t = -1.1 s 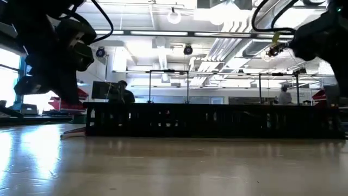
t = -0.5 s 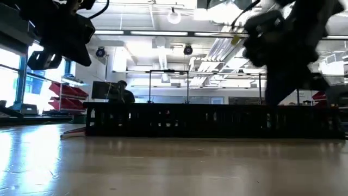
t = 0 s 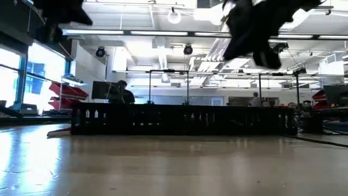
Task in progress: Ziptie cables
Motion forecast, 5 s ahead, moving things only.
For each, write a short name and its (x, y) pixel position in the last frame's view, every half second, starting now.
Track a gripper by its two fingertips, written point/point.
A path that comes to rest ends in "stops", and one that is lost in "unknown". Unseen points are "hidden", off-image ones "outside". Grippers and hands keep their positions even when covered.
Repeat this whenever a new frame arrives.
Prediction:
left gripper: (92, 22)/(90, 25) outside (81, 10)/(80, 13) (86, 27)/(85, 30) (91, 37)/(90, 39) (92, 54)/(91, 57) (92, 66)/(91, 69) (92, 66)/(91, 69) (90, 64)/(88, 67) (87, 63)/(86, 66) (85, 61)/(84, 64)
right gripper: (224, 57)/(227, 60) (274, 1)/(276, 3) (295, 12)/(295, 15) (286, 29)/(286, 32) (285, 34)/(285, 37) (286, 35)/(286, 38) (282, 37)/(282, 40) stops

